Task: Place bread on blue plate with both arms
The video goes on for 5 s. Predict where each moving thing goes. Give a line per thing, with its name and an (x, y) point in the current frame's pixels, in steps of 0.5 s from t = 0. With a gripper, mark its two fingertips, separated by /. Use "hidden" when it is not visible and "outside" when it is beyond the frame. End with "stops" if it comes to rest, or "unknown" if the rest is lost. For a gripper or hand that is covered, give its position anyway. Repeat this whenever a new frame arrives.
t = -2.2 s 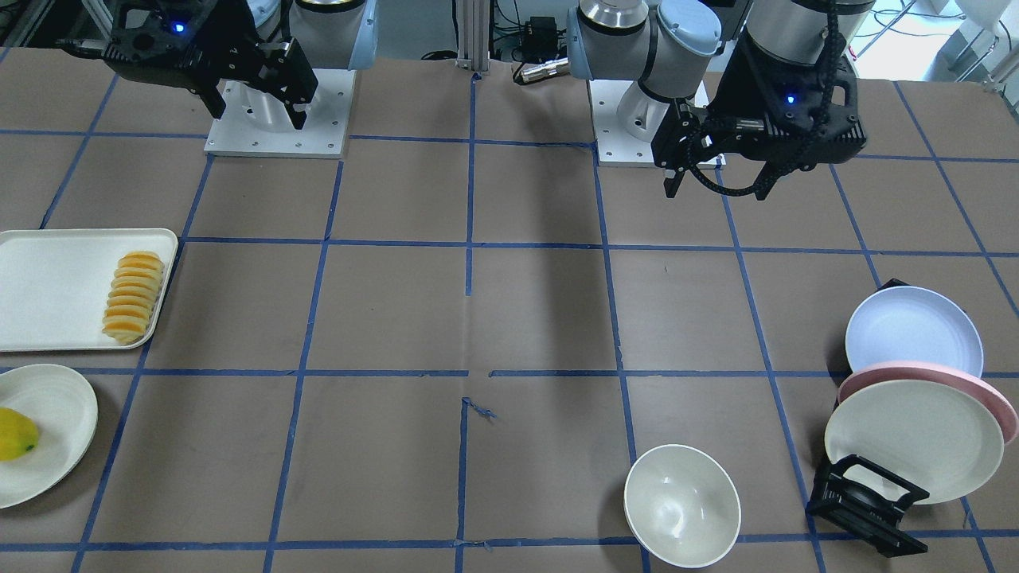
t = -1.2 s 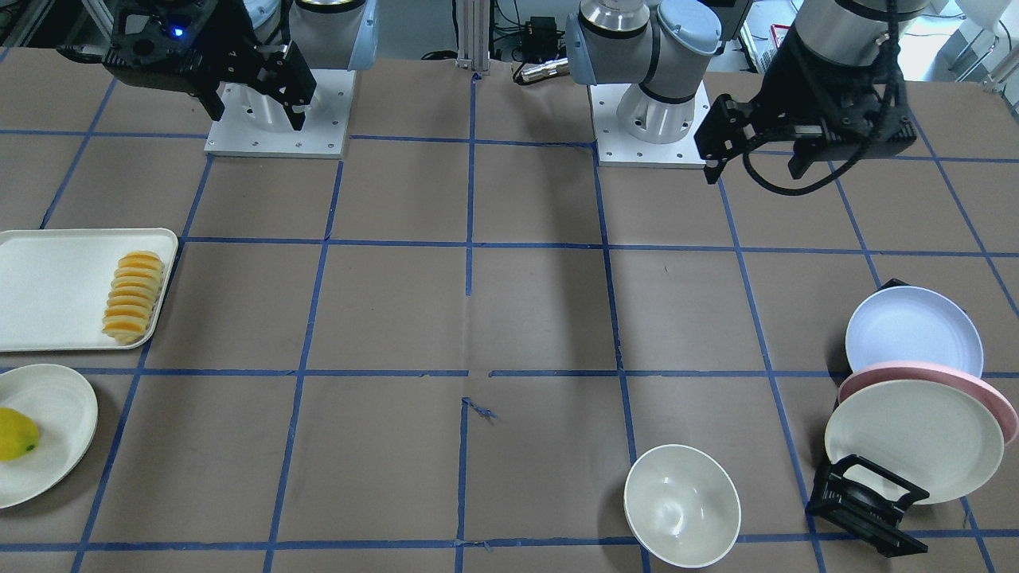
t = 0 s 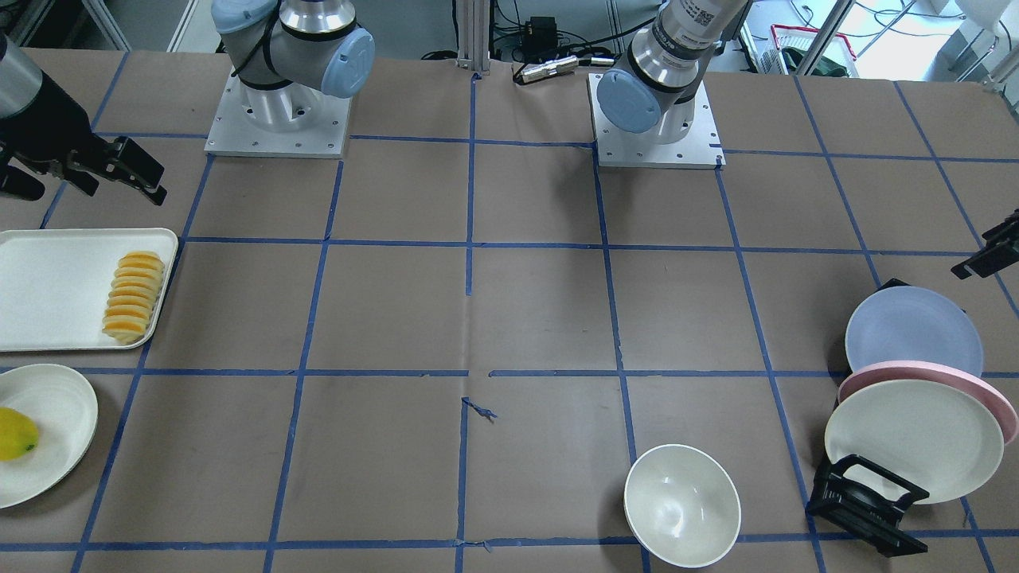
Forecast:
ridged yellow bread: (132, 296) (132, 296) (132, 296) (132, 296) (133, 296) (129, 284) (120, 263) (111, 242) (159, 240) (215, 245) (272, 261)
blue plate: (914, 336) (914, 336) (914, 336) (914, 336) (915, 335) (891, 319) (850, 292) (810, 266) (656, 298) (532, 333) (483, 343)
robot's left gripper: (987, 242)/(958, 273) (982, 272)/(957, 306) (963, 287)/(941, 319) (949, 299)/(937, 316) (945, 309)/(944, 310) (956, 302)/(956, 302) (983, 243)/(983, 243) (889, 225)/(889, 225) (706, 279)/(706, 279) (581, 322)/(581, 322) (538, 330)/(538, 330)
robot's right gripper: (163, 200)/(100, 191) (138, 237)/(77, 232) (135, 279)/(79, 275) (146, 298)/(93, 294) (152, 302)/(112, 299) (140, 296)/(119, 294) (115, 262)/(109, 262) (110, 244)/(104, 244) (163, 248)/(158, 248) (219, 248)/(213, 248) (269, 260)/(263, 259)

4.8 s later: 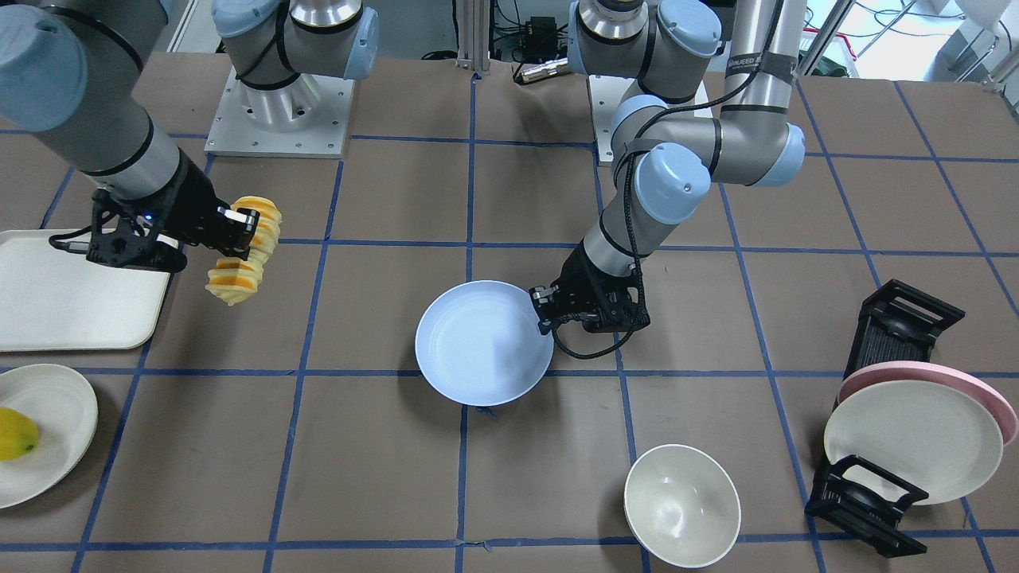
ridged yellow bread: (244, 250) (324, 281) (405, 313) (465, 335) (488, 343) stops
robot's left gripper: (545, 329)/(545, 329) (538, 328)/(527, 329) (611, 338)/(558, 342) (706, 278)/(639, 277) (753, 227)/(677, 226) (746, 225)/(668, 223) (745, 219)/(666, 217) (764, 212)/(683, 213) (769, 214)/(688, 215) (769, 217)/(688, 218) (772, 219)/(691, 224)
robot's right gripper: (247, 255)/(241, 255) (320, 265)/(314, 265) (401, 290)/(396, 291) (479, 327)/(474, 327) (490, 333)/(484, 333) (490, 345)/(461, 344) (483, 348)/(427, 344) (411, 306)/(344, 296) (325, 204)/(249, 198) (274, 132)/(197, 126) (270, 164)/(199, 153)

